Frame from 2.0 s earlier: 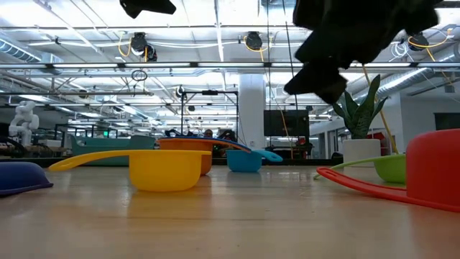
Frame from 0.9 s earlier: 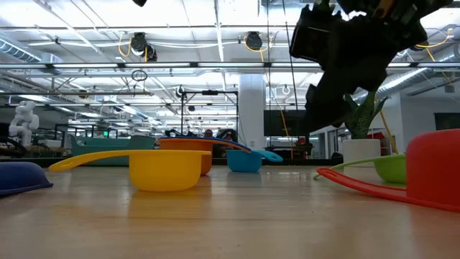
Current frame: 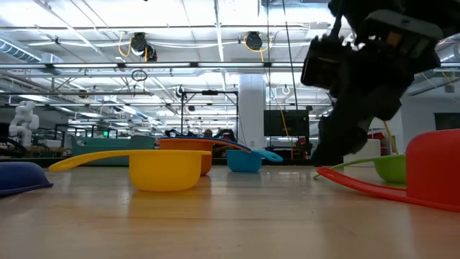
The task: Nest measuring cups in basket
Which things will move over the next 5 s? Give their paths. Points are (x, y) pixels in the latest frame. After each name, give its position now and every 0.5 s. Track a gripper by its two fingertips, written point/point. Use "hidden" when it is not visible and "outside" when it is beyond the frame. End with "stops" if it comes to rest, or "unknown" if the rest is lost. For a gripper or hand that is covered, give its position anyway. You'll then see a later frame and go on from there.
red measuring cup: (427, 174) (427, 174) (427, 174) (428, 172) (420, 156) (404, 135) (349, 77) (305, 14) hidden hidden hidden
green measuring cup: (388, 168) (443, 170) (443, 170) (443, 170) hidden (443, 170) stops
robot's right gripper: (330, 135)/(318, 164) (338, 157)/(325, 185) (355, 166)/(343, 185) (339, 168)/(334, 180) (329, 190)/(329, 190) (309, 114)/(309, 114) (282, 27)/(282, 27) outside outside outside outside

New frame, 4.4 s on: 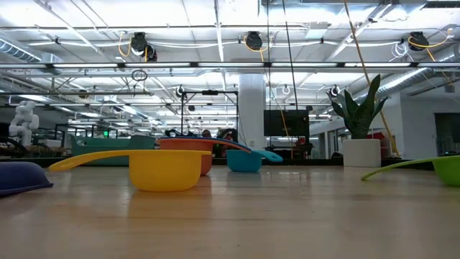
robot's left gripper: outside outside outside outside outside outside outside (205, 31)/(205, 31) (203, 41)/(203, 41) (202, 35)/(202, 36) (200, 30)/(201, 30)

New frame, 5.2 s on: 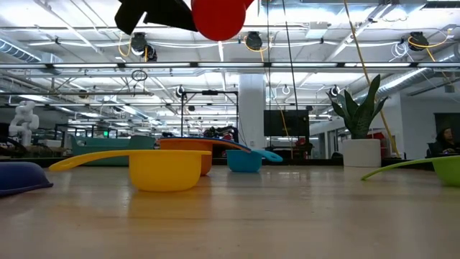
red measuring cup: (223, 9) (223, 9) (223, 8) (218, 21) (206, 53) (197, 72) (192, 84) (190, 92) (192, 109) (193, 122) (193, 128)
robot's left gripper: (201, 26)/(201, 27) (200, 25)/(200, 25) (197, 23)/(197, 25) (154, 45)/(155, 56) (138, 49)/(139, 55) (138, 50)/(137, 56) (147, 55)/(147, 63) (159, 55)/(163, 61) (160, 53)/(162, 59) (161, 52)/(164, 58) (165, 49)/(167, 56)
robot's right gripper: outside outside outside outside (248, 36)/(248, 36) (226, 49)/(226, 49) (227, 72)/(227, 72) (226, 76)/(226, 76) (226, 92)/(226, 92) (228, 103)/(228, 101) (229, 108)/(228, 101)

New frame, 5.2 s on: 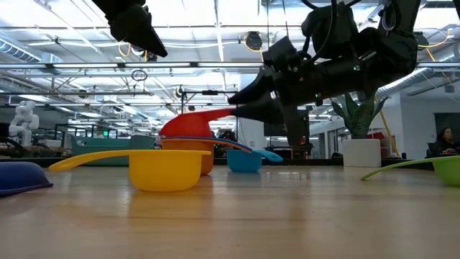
red measuring cup: (193, 129) (194, 139) (194, 145) stops
robot's left gripper: (165, 49)/(167, 56) (165, 50)/(167, 56) (165, 50)/(167, 56) (172, 47)/(176, 52) stops
robot's right gripper: (231, 115)/(229, 105) (232, 119)/(230, 108) (231, 109)/(230, 99) (232, 100)/(234, 98) (230, 130)/(230, 129) (231, 139)/(231, 139) (233, 138)/(233, 138) (236, 140)/(236, 140) (239, 142)/(239, 142) (237, 139)/(237, 139) (229, 99)/(231, 100)

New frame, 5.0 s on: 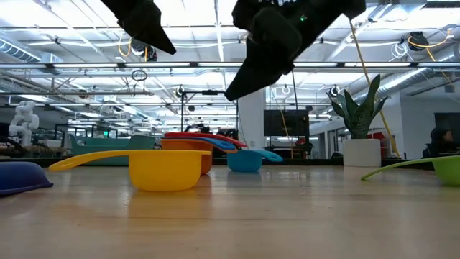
robot's right gripper: (229, 99)/(231, 100) (221, 116)/(239, 122) (213, 128)/(234, 133) (210, 141)/(230, 144) (215, 146)/(229, 148) (219, 149)/(229, 150) (221, 149)/(227, 150) (221, 135)/(230, 137) (255, 130)/(264, 128) (258, 139)/(269, 135) (253, 146)/(268, 140)

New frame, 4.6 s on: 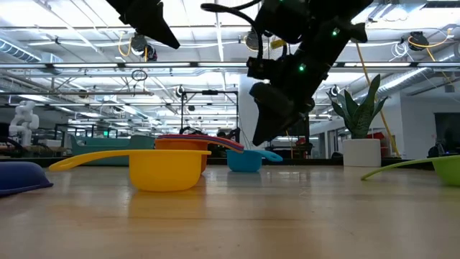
teal measuring cup: (249, 160) (249, 160) (247, 160) (246, 160) (238, 154) (227, 123) (209, 93) (192, 99) (190, 114) (189, 123) (189, 133)
robot's right gripper: (258, 143)/(269, 139) (257, 152)/(272, 146) (265, 168)/(278, 163) (268, 168)/(275, 165) (268, 162)/(272, 160) (259, 135)/(263, 135) (240, 110)/(243, 112) (224, 118)/(227, 121) (222, 130)/(226, 132) (221, 136)/(225, 138) (219, 137)/(224, 139)

